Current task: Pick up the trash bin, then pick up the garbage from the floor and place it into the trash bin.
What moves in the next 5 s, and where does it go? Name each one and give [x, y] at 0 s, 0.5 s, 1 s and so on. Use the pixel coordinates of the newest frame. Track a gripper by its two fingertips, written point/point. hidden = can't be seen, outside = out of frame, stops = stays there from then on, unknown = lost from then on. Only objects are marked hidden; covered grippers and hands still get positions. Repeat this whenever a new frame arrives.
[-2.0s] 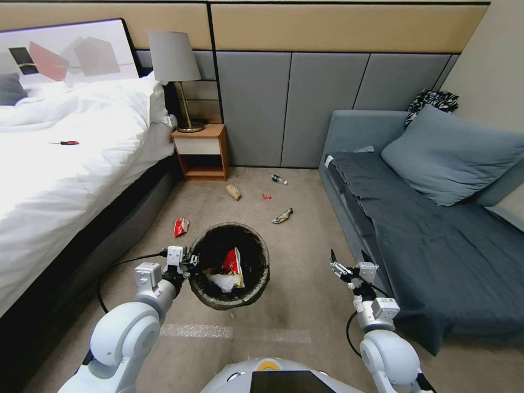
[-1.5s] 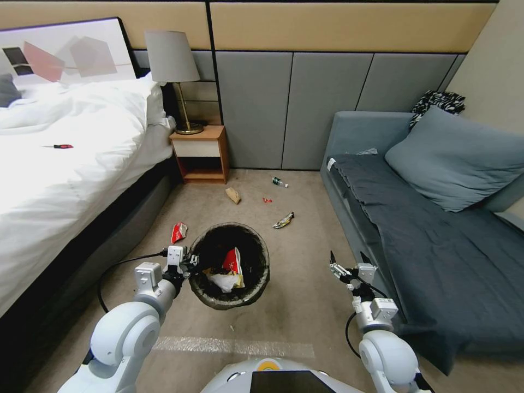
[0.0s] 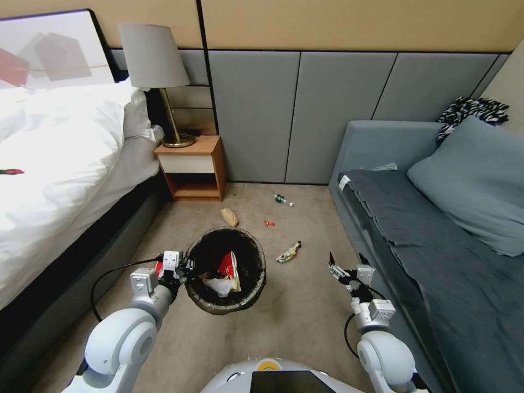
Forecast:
yellow and silver snack wrapper: [289, 252] [292, 271] [294, 284] [295, 288] [296, 292] [296, 292] [296, 292] [296, 292] [296, 292] [295, 291] [299, 284]
small red wrapper: [269, 223] [271, 236] [272, 245] [272, 248] stops
robot's right gripper: [359, 255]/[329, 254] [359, 256]/[330, 254] [359, 256]/[329, 254] [353, 259]/[326, 257] [331, 277]/[309, 272] [316, 286]/[297, 280] [310, 288]/[291, 281] [309, 288]/[291, 281] [308, 290]/[290, 284] [301, 290]/[293, 287] [298, 290]/[298, 290]

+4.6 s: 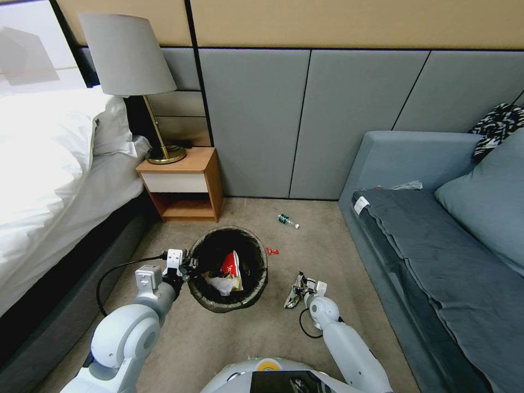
yellow and silver snack wrapper: [295, 291] [300, 282] [306, 267] [313, 226] [292, 210] [252, 225] [234, 250] [233, 263] [230, 270] stops
robot's right gripper: [301, 290]/[294, 288] [298, 290]/[298, 290] [312, 266]/[312, 266] [330, 221]/[330, 221] [296, 203]/[296, 203] [250, 220]/[250, 220] [235, 244]/[235, 244] [237, 252]/[232, 256] [243, 247]/[225, 260] [262, 221]/[237, 235] [339, 199]/[309, 204]

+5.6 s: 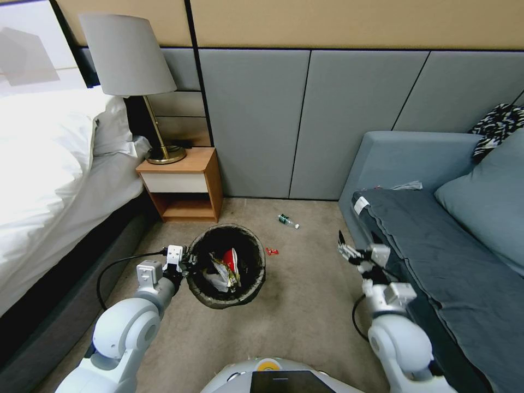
small red wrapper: [272, 251] [272, 251] [272, 252] [272, 255] [273, 265] [274, 275] [274, 286] stops
robot's right gripper: [369, 226]/[337, 226] [376, 255]/[343, 253] [377, 254]/[344, 252] [375, 255]/[342, 253] [374, 255]/[341, 253] [372, 256]/[339, 253] [370, 254]/[338, 252] [366, 254]/[335, 253] [358, 250]/[329, 249] [337, 244]/[311, 245] [322, 248]/[300, 255]

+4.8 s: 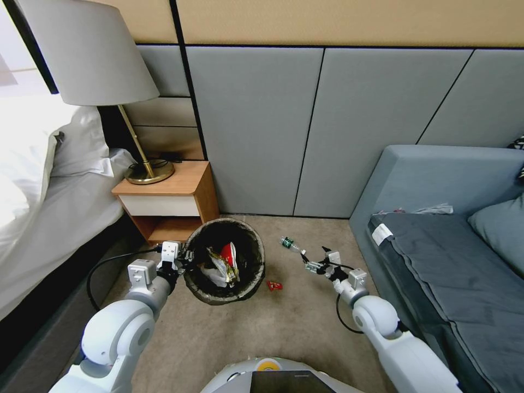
robot's right gripper: [325, 248]/[302, 253] [312, 248]/[293, 257] [296, 258]/[282, 272] [281, 272]/[270, 289] [272, 275]/[262, 292] [271, 282]/[261, 299] [274, 284]/[264, 301] [276, 283]/[266, 300] [280, 282]/[270, 298] [280, 282]/[271, 295] [279, 285]/[273, 292]

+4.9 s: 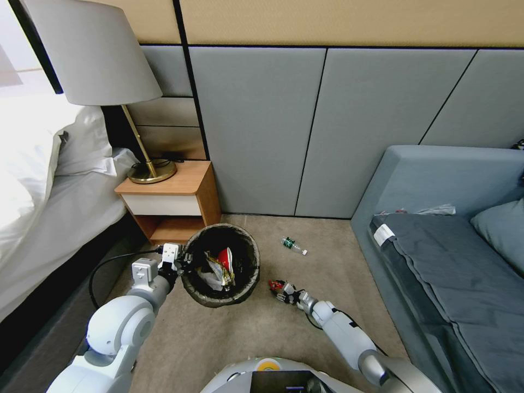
small red wrapper: [277, 285] [278, 283] [285, 272] [302, 243] [288, 215] [259, 205] [231, 222] [224, 240] [223, 254] [226, 269] [229, 284]
robot's right gripper: [279, 285]/[273, 293] [278, 286]/[276, 289] [285, 274]/[284, 274] [302, 243]/[302, 243] [296, 208]/[296, 208] [251, 210]/[251, 210] [228, 230]/[228, 230] [224, 248]/[223, 248] [229, 244]/[217, 258] [236, 235]/[214, 259] [269, 187]/[242, 198]

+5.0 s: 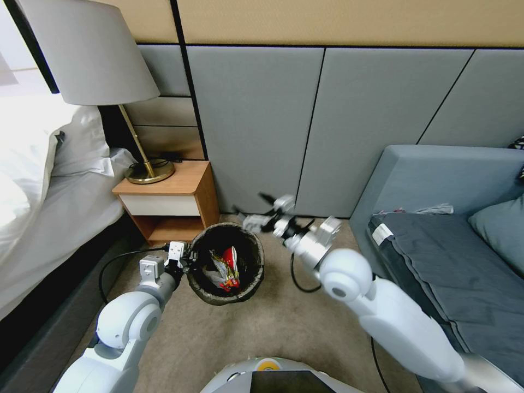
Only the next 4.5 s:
robot's right gripper: [269, 187]/[242, 198] [337, 194]/[309, 196] [371, 233]/[339, 231] [369, 240]/[338, 238] [368, 241]/[337, 239] [366, 241]/[335, 239] [365, 241]/[334, 239] [363, 241]/[332, 239] [360, 239]/[330, 237] [336, 242]/[314, 246]

